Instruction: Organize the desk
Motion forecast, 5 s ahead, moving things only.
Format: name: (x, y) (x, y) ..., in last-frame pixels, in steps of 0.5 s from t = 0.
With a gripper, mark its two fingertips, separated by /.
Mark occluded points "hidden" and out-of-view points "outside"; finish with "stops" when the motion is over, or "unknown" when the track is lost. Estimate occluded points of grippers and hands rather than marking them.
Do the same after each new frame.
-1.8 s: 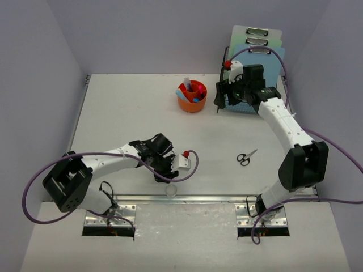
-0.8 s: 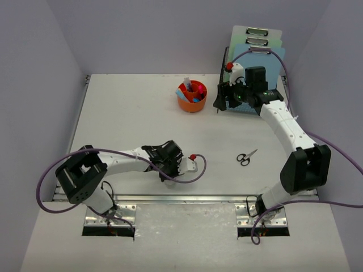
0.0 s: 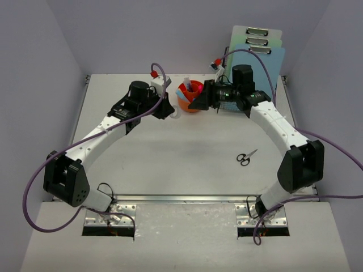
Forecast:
clear tape roll: (174, 112) (174, 112) (175, 110) (189, 98) (199, 76) (200, 76) (202, 83) (202, 85) (202, 87) (202, 90) (202, 91)
robot's left gripper: (174, 110)/(174, 110) (174, 110)/(174, 110) (173, 109)/(175, 110) (163, 107)/(176, 115) (163, 119)/(175, 127) (163, 119)/(174, 127) (163, 120)/(174, 127) (163, 120)/(175, 127) (164, 121)/(175, 128) stops
robot's right gripper: (189, 107)/(193, 105) (176, 115)/(182, 115) (178, 113)/(178, 113) (194, 98)/(195, 97) (201, 75)/(202, 75) (201, 79)/(202, 79) (204, 86)/(205, 86) (204, 90)/(205, 89) (200, 96)/(207, 91) (198, 91)/(199, 90) (195, 98)/(195, 98)

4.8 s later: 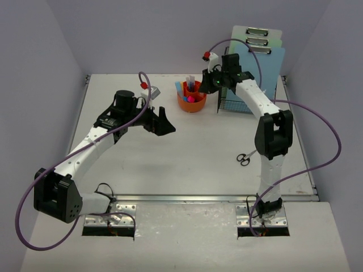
clear tape roll: (202, 91) hidden hidden hidden (199, 99) hidden (198, 101) stops
robot's left gripper: (164, 123)/(175, 130) (163, 123)/(175, 130) (162, 124)/(174, 131) (162, 124)/(174, 131) (161, 125)/(173, 131) (160, 124)/(172, 133) (160, 127)/(171, 135) (160, 127)/(171, 136) (160, 128)/(171, 136) stops
robot's right gripper: (198, 91)/(198, 91) (192, 100)/(192, 100) (194, 95)/(194, 95) (192, 101)/(192, 101) (181, 97)/(181, 97) (201, 101)/(207, 94) (245, 166)/(242, 155) (244, 168)/(243, 166) (245, 172)/(243, 169) (248, 167)/(246, 163) (247, 165)/(245, 161)

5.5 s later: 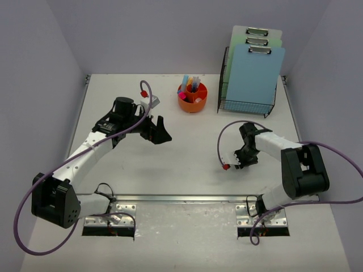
black-handled scissors: hidden hidden (216, 127) (214, 94) (213, 77) (207, 74) (204, 75) (206, 74) (202, 79) (195, 85) (199, 85)
robot's left gripper: (160, 131)/(171, 139) (160, 131)/(171, 138) (160, 132)/(171, 139) (160, 130)/(172, 137) (160, 130)/(172, 136) (160, 130)/(171, 136) (158, 130)/(170, 135) (158, 130)/(169, 135) (157, 131)/(168, 136) (156, 131)/(168, 136) (151, 122)/(165, 127)
robot's right gripper: (245, 166)/(244, 163) (237, 166)/(237, 166) (211, 134)/(211, 134) (214, 85)/(214, 85) (213, 68)/(213, 68) (199, 71)/(199, 71) (202, 72)/(202, 72) (202, 68)/(202, 68) (199, 72)/(199, 72) (192, 74)/(199, 75) (192, 61)/(207, 55)

